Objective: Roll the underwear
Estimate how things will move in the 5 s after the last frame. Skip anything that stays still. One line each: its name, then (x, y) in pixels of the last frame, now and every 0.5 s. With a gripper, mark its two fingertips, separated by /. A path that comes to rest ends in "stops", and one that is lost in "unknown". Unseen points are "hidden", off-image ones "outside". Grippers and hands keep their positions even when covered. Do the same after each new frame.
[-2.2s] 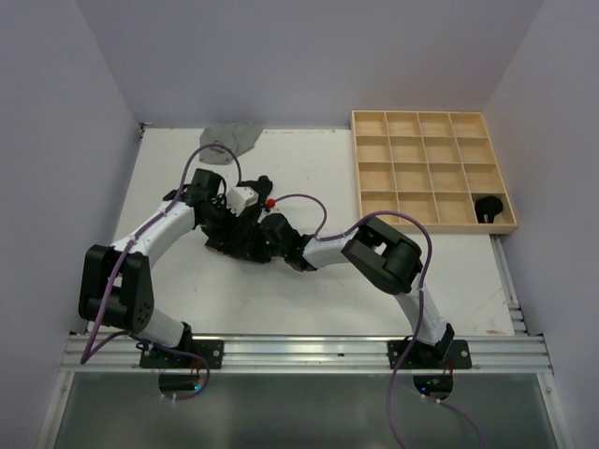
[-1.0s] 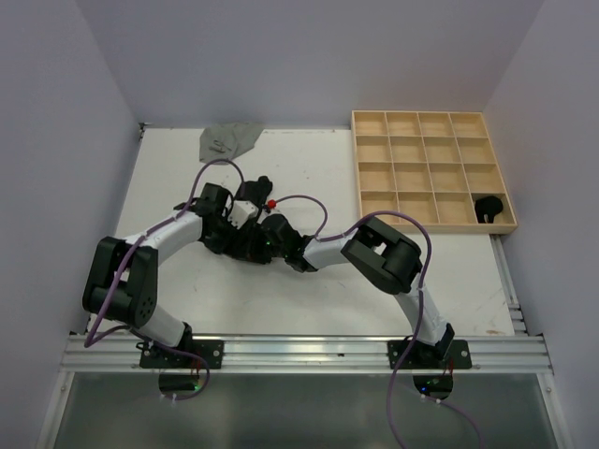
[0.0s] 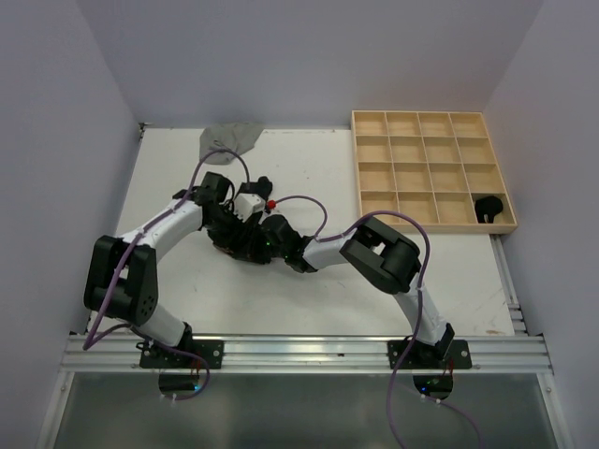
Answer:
black underwear: (241, 219) (241, 219) (241, 220) (241, 224) (241, 228) (242, 232) (246, 233) stops
robot's left gripper: (234, 247)/(234, 247) (236, 252)/(236, 252) (235, 257)/(235, 257) (229, 266)/(229, 266) (229, 267)/(229, 267) (230, 256)/(230, 256) (238, 264)/(238, 264) stops
robot's right gripper: (234, 256)/(236, 256) (245, 262)/(247, 263) (277, 242)/(281, 243) (262, 206)/(268, 206) (267, 192)/(273, 192) (266, 197)/(270, 197) (269, 199)/(272, 200) (281, 198)/(291, 200) (276, 205)/(285, 209) (268, 216)/(278, 220) (268, 217)/(283, 222)

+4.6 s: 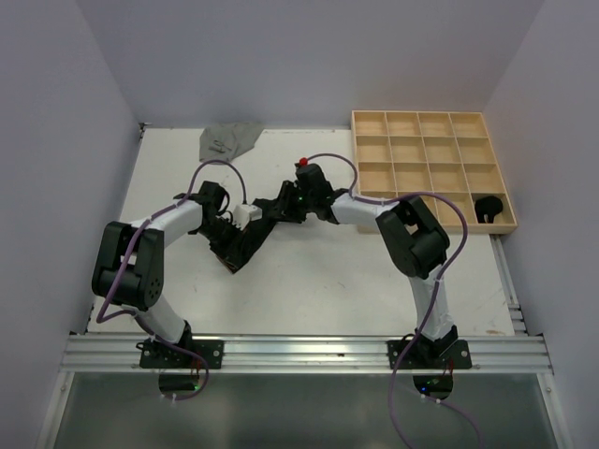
robot's left gripper: (238, 263)/(239, 264) (237, 263)/(239, 264) (237, 263)/(239, 264) (237, 263)/(239, 265) (237, 264)/(239, 265) (238, 264)/(239, 265) (238, 263)/(241, 266) (243, 234)/(248, 243) (233, 256)/(236, 257) stops
robot's right gripper: (268, 216)/(276, 219) (270, 218)/(283, 222) (266, 215)/(277, 218) (271, 219)/(272, 219) (270, 207)/(270, 207) (280, 205)/(280, 205) (285, 214)/(285, 214) (284, 214)/(285, 214) (280, 211)/(289, 212) (263, 179)/(269, 181) (261, 210)/(267, 212)

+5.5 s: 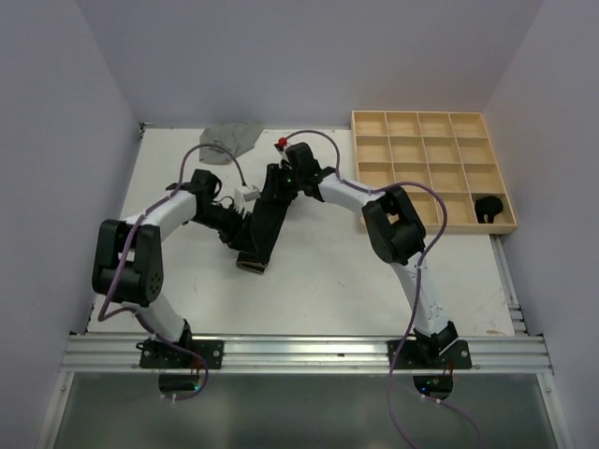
black underwear: (265, 229) (262, 234) (267, 231) (269, 230) (268, 231) (275, 231) (283, 230) (283, 232) (284, 234) stops
robot's left gripper: (252, 245)/(257, 251) (224, 199)/(240, 218) (227, 231)/(234, 256) (248, 253)/(245, 277) (261, 250)/(255, 267) (261, 259)/(260, 262) (264, 263)/(263, 264) (268, 262)/(268, 263) (281, 266)/(281, 267) (284, 267)/(284, 267) (280, 272)/(280, 272)
robot's right gripper: (261, 198)/(270, 198) (243, 228)/(252, 230) (250, 246)/(258, 249) (261, 249)/(263, 249) (259, 251)/(259, 251) (257, 248)/(261, 250) (285, 215)/(305, 214) (307, 232)/(324, 224) (317, 254)/(328, 242) (310, 274)/(318, 258) (301, 291)/(306, 272)

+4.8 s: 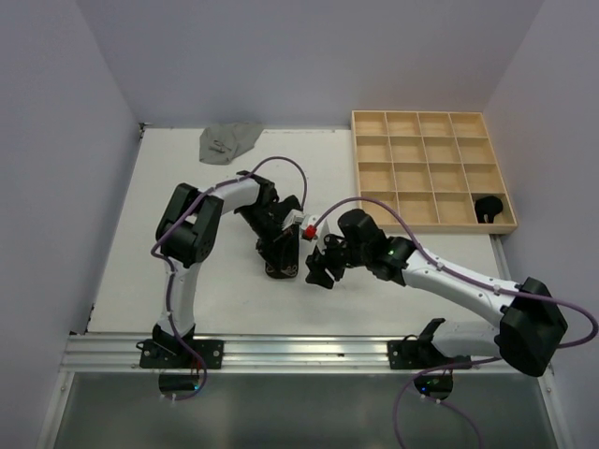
black underwear: (283, 238) (280, 236) (274, 243) (268, 250) (268, 251) (266, 251) (259, 246) (253, 240) stops
robot's left gripper: (281, 271)/(281, 271) (283, 265)/(283, 266) (284, 262)/(284, 262) (272, 285)/(272, 285) (272, 285)/(272, 285) (267, 281)/(267, 281) (225, 216)/(227, 220) (226, 247)/(227, 262) (240, 260)/(237, 275) (243, 267)/(243, 268) (246, 266)/(246, 267)
robot's right gripper: (306, 279)/(312, 262) (296, 291)/(299, 272) (286, 285)/(288, 265) (283, 287)/(286, 264) (276, 297)/(277, 274) (270, 286)/(271, 285) (260, 281)/(260, 280) (249, 271)/(249, 271) (248, 271)/(249, 271) (252, 267)/(255, 267) (285, 227)/(296, 219)

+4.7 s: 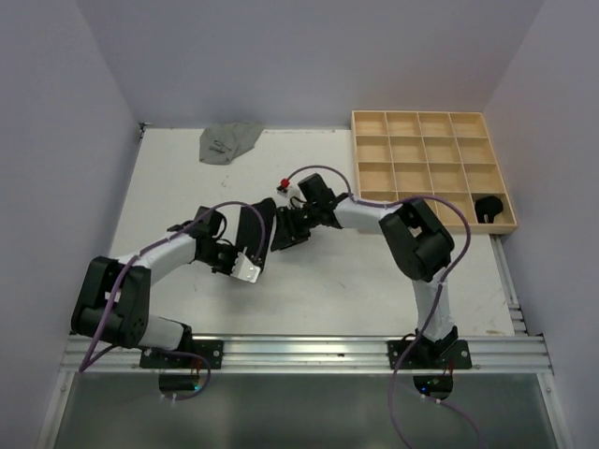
black underwear: (254, 235) (253, 238) (248, 245) (247, 248) (245, 250) (242, 251) (241, 250) stops
robot's left gripper: (243, 267)/(243, 268) (250, 266)/(250, 266) (250, 277)/(250, 277) (246, 276)/(245, 278) (211, 221)/(212, 233) (229, 266)/(227, 284) (231, 267)/(229, 275) (235, 265)/(235, 266) stops
robot's right gripper: (271, 249)/(278, 248) (279, 260)/(288, 245) (260, 287)/(263, 268) (256, 278)/(256, 277) (254, 279)/(255, 278) (243, 277)/(244, 277) (245, 276)/(246, 276) (279, 235)/(293, 228) (265, 243)/(275, 227) (247, 283)/(253, 259) (253, 275)/(255, 257)

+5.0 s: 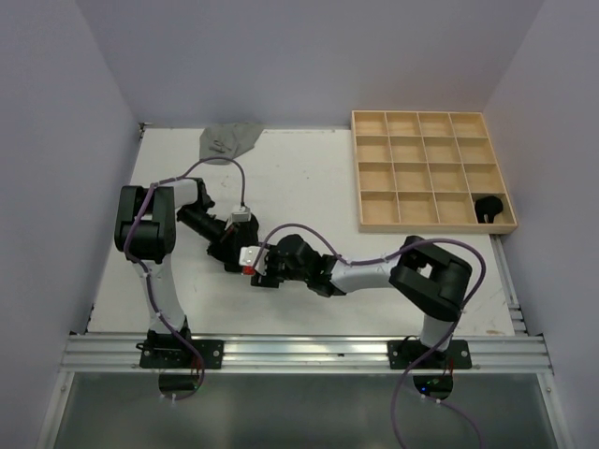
robot's left gripper: (239, 266)/(239, 267) (239, 266)/(239, 267) (238, 264)/(237, 267) (199, 218)/(202, 232) (190, 206)/(202, 236) (215, 252)/(215, 276) (221, 247)/(220, 263) (230, 253)/(229, 254) (233, 253)/(233, 254) stops
robot's right gripper: (254, 275)/(256, 256) (242, 275)/(244, 252) (241, 264)/(241, 263) (238, 258)/(238, 257) (229, 254)/(230, 254) (230, 254)/(231, 254) (231, 254)/(231, 254) (240, 252)/(242, 252) (260, 247)/(264, 248) (246, 235)/(250, 235) (246, 237)/(249, 237)

